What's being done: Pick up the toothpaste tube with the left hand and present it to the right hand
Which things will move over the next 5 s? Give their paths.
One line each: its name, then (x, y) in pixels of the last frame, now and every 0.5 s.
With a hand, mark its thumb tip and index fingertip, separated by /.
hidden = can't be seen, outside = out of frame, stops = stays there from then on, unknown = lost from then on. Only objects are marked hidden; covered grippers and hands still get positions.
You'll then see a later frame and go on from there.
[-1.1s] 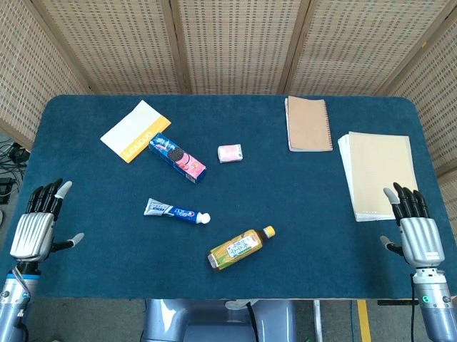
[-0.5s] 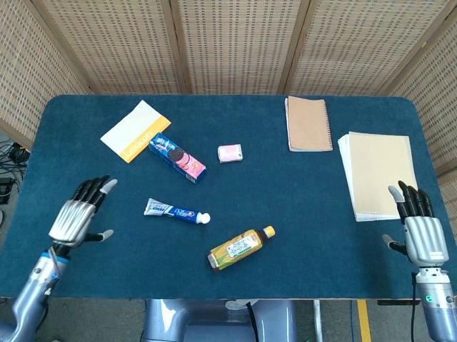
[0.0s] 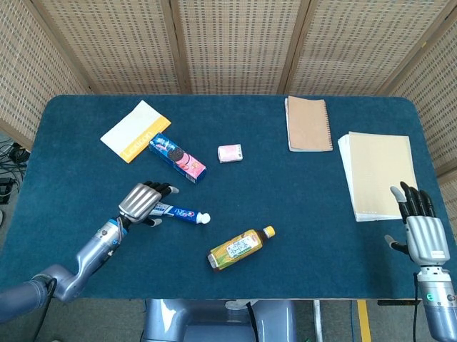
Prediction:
blue and white toothpaste tube: (176, 212) (176, 212) (176, 213) (177, 214) (179, 208) (191, 194) (220, 185) (238, 184) (245, 185) (249, 187) (250, 186)
left hand: (161, 221)/(178, 191) (168, 220)/(182, 198) (174, 221)/(185, 204) (175, 220)/(183, 207) (179, 215)/(183, 201) (193, 202)/(196, 186) (220, 193)/(223, 176) (239, 192)/(241, 175) (248, 191)/(249, 176) (252, 193)/(253, 177) (253, 192)/(253, 176)
right hand: (386, 236)/(392, 187) (386, 236)/(391, 187) (389, 235)/(394, 186) (389, 235)/(395, 186) (379, 231)/(386, 180) (342, 204)/(350, 151) (292, 167)/(304, 120) (243, 159)/(252, 113) (217, 161)/(225, 118) (218, 158)/(228, 117) (230, 155)/(241, 116)

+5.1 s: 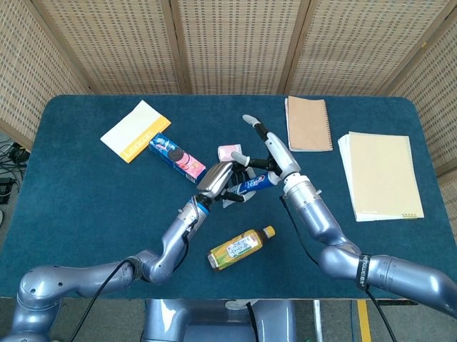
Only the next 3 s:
blue and white toothpaste tube: (251, 186) (251, 183) (252, 182) (252, 182) (254, 182) (238, 185) (213, 189)
left hand: (253, 192)/(253, 176) (255, 190)/(254, 173) (256, 189)/(256, 172) (258, 187)/(256, 172) (258, 187)/(256, 171) (240, 190)/(239, 175) (212, 196)/(214, 180)
right hand: (232, 154)/(243, 116) (237, 153)/(248, 118) (239, 148)/(249, 113) (244, 145)/(253, 113) (246, 145)/(253, 114) (264, 144)/(273, 111) (291, 141)/(302, 105)

